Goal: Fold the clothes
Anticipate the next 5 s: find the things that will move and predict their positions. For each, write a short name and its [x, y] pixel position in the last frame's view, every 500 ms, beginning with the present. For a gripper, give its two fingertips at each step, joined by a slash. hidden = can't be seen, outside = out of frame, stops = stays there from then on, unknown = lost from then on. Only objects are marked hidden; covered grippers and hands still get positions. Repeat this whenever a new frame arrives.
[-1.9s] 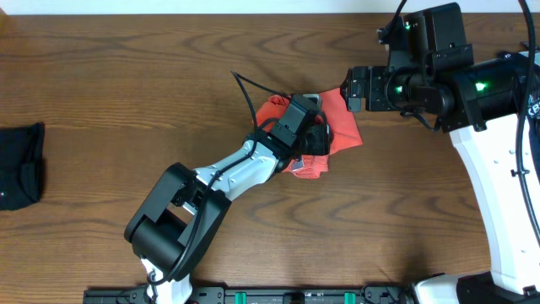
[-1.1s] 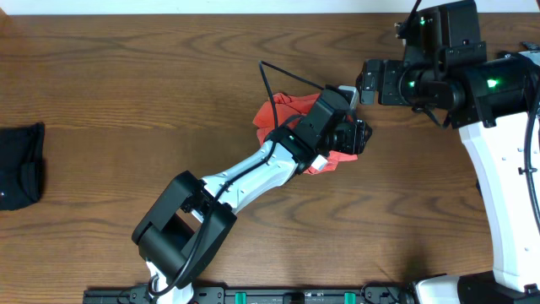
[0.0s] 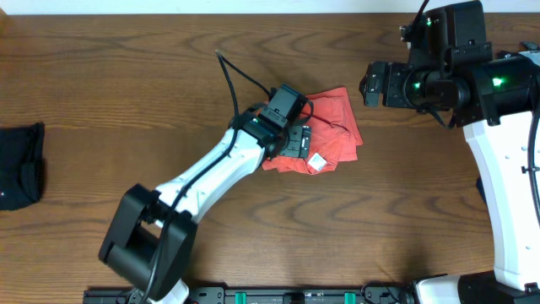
red T-shirt: [309, 132] [309, 132] [310, 132] [315, 133] [319, 133] [322, 133] [326, 133] [340, 121] stops
robot's left gripper: [268, 137]/[303, 143] [273, 140]/[307, 145] [296, 144]/[301, 145] [304, 139]/[305, 139] [323, 108]/[324, 108] [336, 92]/[340, 92] [349, 91]/[350, 91] [356, 68]/[357, 68] [347, 92]/[379, 88] [343, 86]/[374, 81] [330, 115]/[364, 112]
robot's right gripper: [361, 85]/[409, 89] [403, 64]/[450, 78] [427, 64]/[469, 84] [426, 67]/[468, 86] [426, 68]/[469, 86] [426, 69]/[468, 88] [425, 70]/[468, 89] stops

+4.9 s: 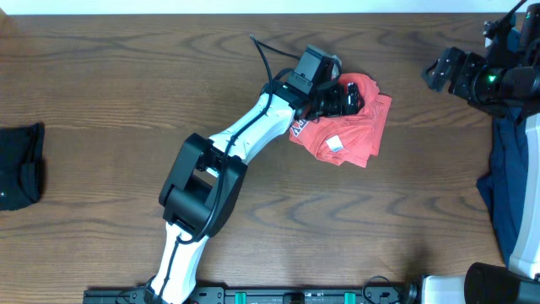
red T-shirt: [343, 118] [342, 118] [341, 118] [341, 117] [342, 118] [355, 119] [366, 112] [303, 78] [200, 42] [100, 64] [27, 94]
robot's left gripper: [331, 109]/[364, 105] [328, 119]/[362, 119] [295, 86]/[332, 89] [274, 103]/[307, 102] [291, 115]/[319, 116] [319, 129]/[338, 132] [336, 129]/[337, 129] [293, 73]/[294, 73] [185, 44]/[186, 43] [80, 70]/[81, 69] [10, 99]/[11, 98]
robot's right gripper: [424, 72]/[466, 91] [421, 75]/[463, 94] [419, 79]/[460, 98] [417, 79]/[457, 98] [416, 78]/[457, 97] [416, 78]/[457, 98] [415, 82]/[456, 102] [415, 82]/[456, 102] [415, 83]/[456, 102] [394, 86]/[436, 102] [366, 90]/[408, 99]

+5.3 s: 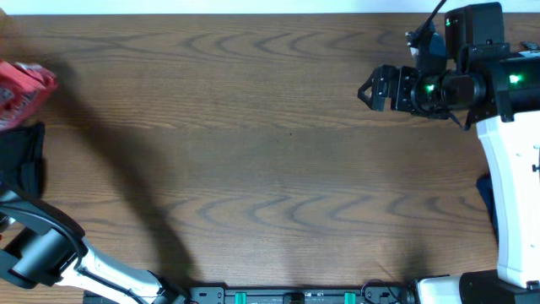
red T-shirt: [13, 93] [0, 87] [0, 104] [1, 99] [2, 103] [4, 112] [5, 112] [4, 112] [2, 110] [2, 115] [5, 135]
robot's right gripper: [359, 92]/[402, 99] [352, 95]/[395, 101] [338, 98]/[381, 101] [338, 98]/[381, 101] [331, 102]/[374, 104] [328, 107]/[370, 107] [326, 101]/[369, 102] [326, 97]/[368, 97] [325, 95]/[368, 95] [324, 101]/[366, 101] [328, 120]/[370, 120]

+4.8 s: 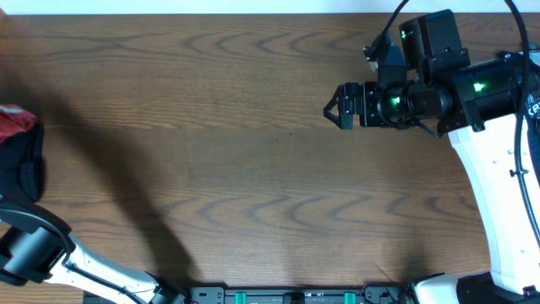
red T-shirt: [4, 125] [7, 145] [14, 149] [17, 150] [20, 150] [22, 154] [24, 158] [27, 160] [28, 161] [22, 168] [15, 176]
robot's left gripper: outside outside outside outside [3, 170]/[7, 159] [14, 171]/[16, 161] [20, 174]/[22, 158] [17, 174]/[18, 156] [46, 133]/[59, 116] [20, 184]/[29, 168] [5, 197]/[11, 176]
robot's right gripper: [326, 112]/[368, 113] [329, 128]/[372, 128] [331, 135]/[374, 135] [333, 141]/[376, 142] [335, 147]/[378, 147] [332, 157]/[375, 154] [328, 160]/[371, 154] [328, 155]/[370, 148] [324, 150]/[366, 142] [318, 150]/[358, 142] [315, 148]/[356, 140]

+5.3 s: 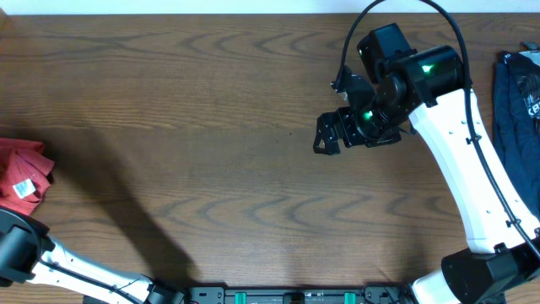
robot's left gripper: outside/[5, 171] [14, 199]/[16, 176] [13, 190]/[12, 172] outside [44, 93]/[62, 67] [111, 123]/[142, 110] [109, 135]/[153, 117] [112, 141]/[152, 116] [154, 45]/[202, 88] [187, 109]/[229, 155] [199, 167]/[234, 202]
robot's right gripper: [315, 147]/[356, 141] [316, 150]/[358, 145] [316, 150]/[358, 146] [317, 146]/[359, 142] [358, 119]/[402, 122] [434, 103]/[483, 119] stops

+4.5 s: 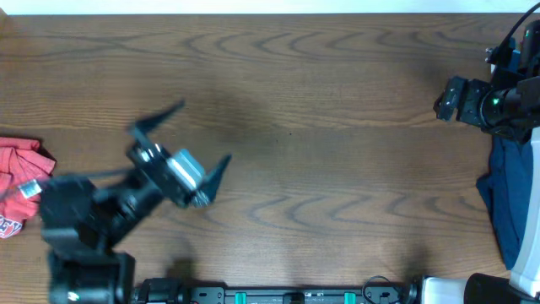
robot's left gripper: [187, 109]/[229, 155] [199, 167]/[234, 202] [174, 173]/[217, 191] [152, 181]/[194, 181] [145, 188]/[187, 182] stops
robot's right gripper: [436, 104]/[486, 119] [436, 104]/[486, 119] [436, 104]/[486, 119] [436, 104]/[486, 119] [436, 104]/[486, 119] [436, 104]/[486, 119] [436, 104]/[486, 119] [437, 104]/[487, 119] [435, 66]/[502, 68] [430, 155]/[482, 163] [402, 171]/[444, 176]

